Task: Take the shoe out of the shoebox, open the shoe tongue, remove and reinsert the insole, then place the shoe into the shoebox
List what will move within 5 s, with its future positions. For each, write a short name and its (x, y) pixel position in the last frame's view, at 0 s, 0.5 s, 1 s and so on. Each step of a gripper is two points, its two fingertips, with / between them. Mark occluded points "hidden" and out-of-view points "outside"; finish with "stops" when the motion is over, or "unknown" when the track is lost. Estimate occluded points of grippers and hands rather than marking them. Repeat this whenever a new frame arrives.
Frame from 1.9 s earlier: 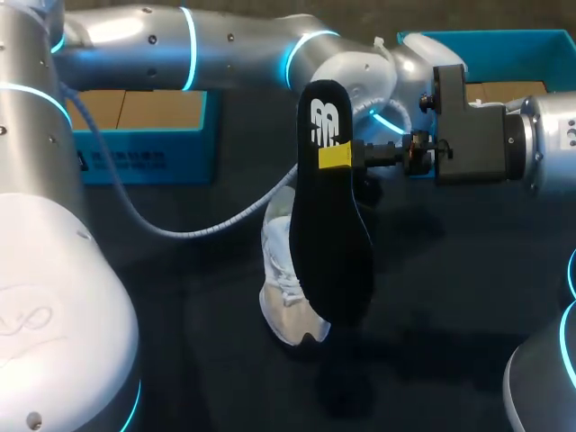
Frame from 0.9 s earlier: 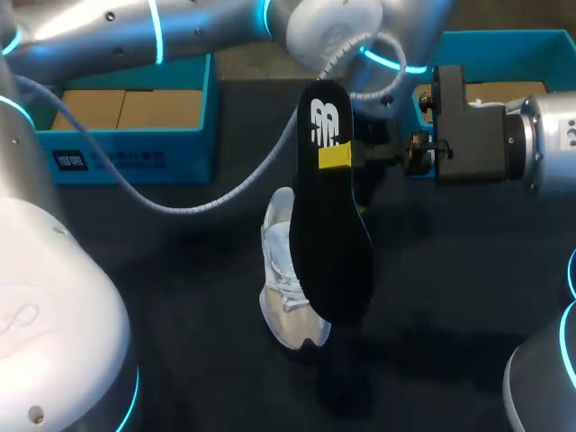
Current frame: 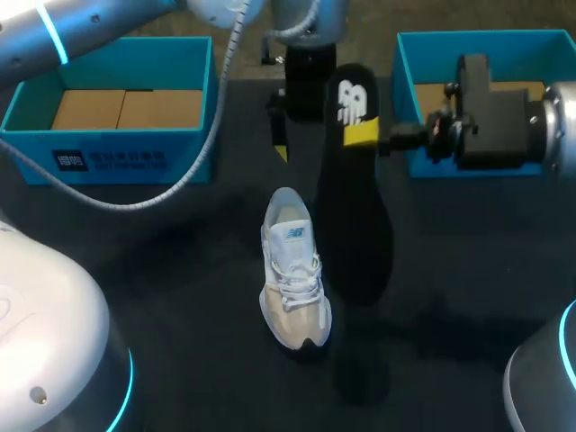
black and blue insole: (353, 192) (419, 151) (429, 146) (431, 142) (414, 143) (391, 148) (373, 147) (356, 145) (353, 143) (353, 138) (346, 131)
robot's left gripper: (340, 156)/(289, 157) (341, 128)/(289, 137) (335, 125)/(284, 139) (339, 128)/(291, 146) (325, 106)/(291, 138) (332, 89)/(310, 126) (342, 94)/(327, 133) (355, 96)/(347, 134) (358, 112)/(355, 129) (353, 122)/(353, 125) (348, 119)/(348, 122)
robot's right gripper: (347, 137)/(347, 138) (410, 96)/(410, 98) (426, 100)/(426, 102) (420, 93)/(420, 94) (406, 98)/(406, 100) (382, 107)/(382, 108) (367, 107)/(367, 108) (354, 99)/(354, 101) (350, 98)/(350, 100) (351, 98)/(351, 99) (361, 88)/(362, 113)

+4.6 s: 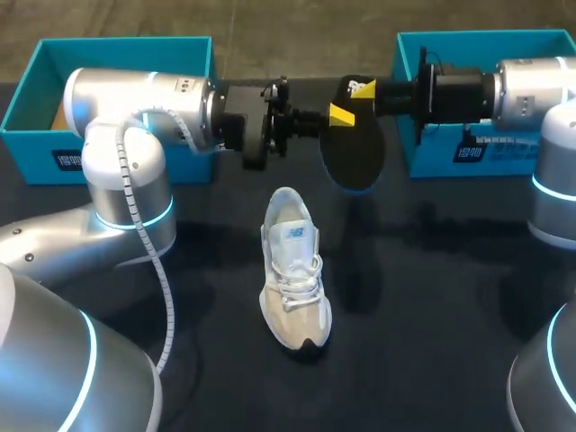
black and blue insole: (353, 137) (344, 130) (330, 126) (327, 127) (325, 127) (315, 122) (310, 109) (310, 101) (311, 106) (315, 114) (318, 122)
robot's left gripper: (354, 122)/(353, 125) (344, 117)/(344, 120) (329, 113)/(329, 117) (327, 115)/(327, 118) (325, 116)/(325, 119) (311, 116)/(311, 120) (307, 109)/(307, 113) (309, 105)/(309, 108) (311, 107)/(312, 108) (314, 110)/(314, 109) (317, 113)/(317, 110)
robot's right gripper: (351, 97)/(351, 99) (367, 82)/(368, 118) (408, 95)/(404, 138) (438, 100)/(433, 140) (440, 96)/(435, 136) (440, 97)/(435, 137) (440, 96)/(435, 137) (440, 96)/(435, 136) (440, 96)/(434, 136) (440, 96)/(434, 136) (425, 80)/(430, 120)

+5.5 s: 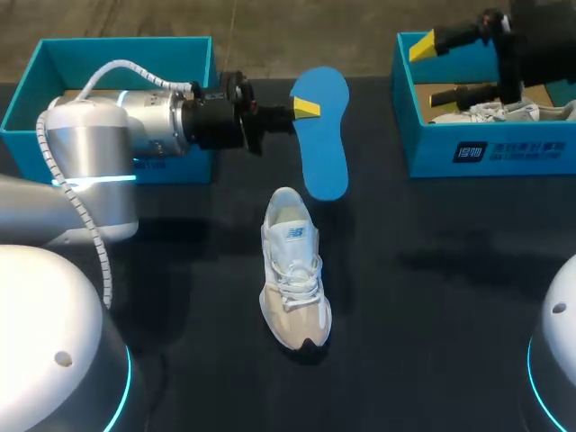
robot's right gripper: (410, 59)/(429, 101) (382, 49)/(419, 84) (348, 42)/(399, 68) (322, 52)/(382, 64) (306, 61)/(369, 62) (299, 61)/(363, 58) (314, 49)/(377, 52) (348, 54)/(407, 67) (376, 64)/(428, 86) (396, 75)/(436, 105) (410, 93)/(432, 130)

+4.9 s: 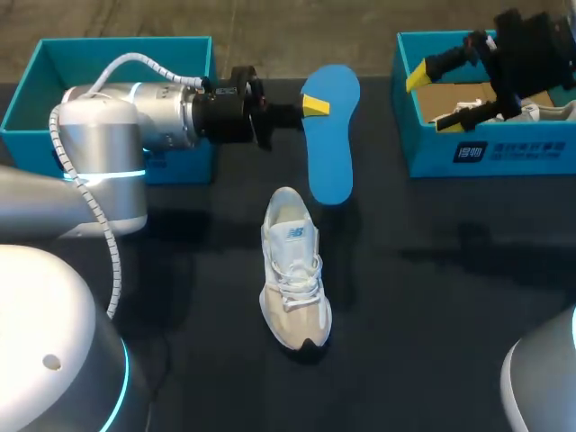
black and blue insole: (330, 131) (328, 116) (322, 97) (318, 87) (316, 80) (316, 88) (315, 100) (316, 106) (327, 113) (343, 115) (353, 115)
robot's left gripper: (329, 111)/(328, 108) (327, 104)/(326, 102) (322, 91)/(321, 91) (317, 94)/(317, 96) (315, 89)/(315, 93) (310, 91)/(310, 94) (312, 95)/(312, 99) (314, 99)/(314, 102) (323, 108)/(323, 110) (340, 109)/(340, 111) (352, 108)/(352, 110)
robot's right gripper: (408, 90)/(434, 127) (414, 98)/(422, 138) (415, 103)/(418, 144) (415, 103)/(419, 143) (415, 102)/(419, 143) (415, 102)/(418, 143) (415, 102)/(419, 143) (415, 102)/(418, 143) (396, 108)/(400, 148) (372, 110)/(376, 149) (360, 113)/(363, 145)

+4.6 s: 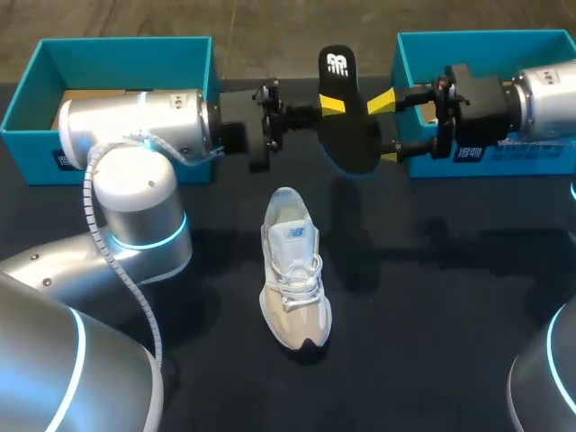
black and blue insole: (347, 115) (355, 115) (359, 115) (359, 117) (359, 121) (359, 122) (362, 116) (350, 104) (338, 94) (319, 97) (314, 97)
robot's left gripper: (344, 109)/(343, 111) (353, 107)/(353, 110) (357, 107)/(357, 110) (357, 110)/(357, 113) (356, 112)/(355, 115) (357, 107)/(355, 122) (327, 80)/(320, 130) (291, 82)/(282, 137) (262, 106)/(252, 155) (255, 121)/(244, 160) (255, 120)/(244, 158)
robot's right gripper: (369, 111)/(372, 149) (359, 114)/(362, 146) (355, 118)/(357, 143) (357, 123)/(359, 141) (358, 128)/(359, 135) (360, 129)/(360, 131) (367, 123)/(367, 124) (360, 109)/(360, 110) (339, 120)/(339, 120) (320, 122)/(320, 122) (319, 121)/(319, 121)

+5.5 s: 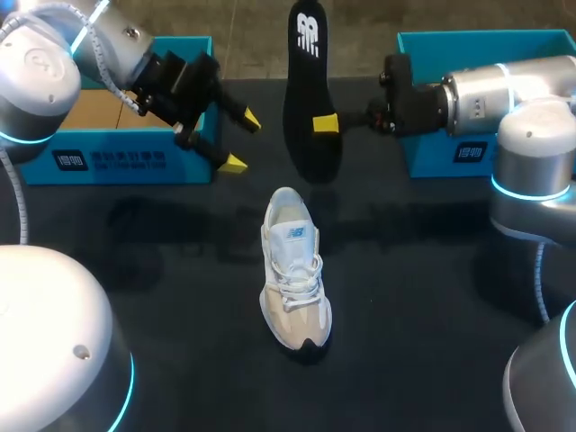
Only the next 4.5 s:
black and blue insole: (311, 96) (305, 101) (301, 112) (292, 130) (292, 130) (282, 141) (278, 153) (283, 159) (284, 169) (286, 177)
robot's left gripper: (256, 132)/(244, 167) (248, 150)/(235, 184) (237, 177)/(225, 213) (240, 193)/(228, 231) (242, 197)/(232, 235) stops
robot's right gripper: (314, 125)/(313, 125) (307, 129)/(307, 128) (303, 142)/(303, 141) (294, 158)/(294, 158) (293, 158)/(293, 157) (283, 168)/(283, 167) (281, 177)/(280, 176) (285, 181)/(285, 181) (286, 191)/(286, 190) (288, 201)/(288, 201)

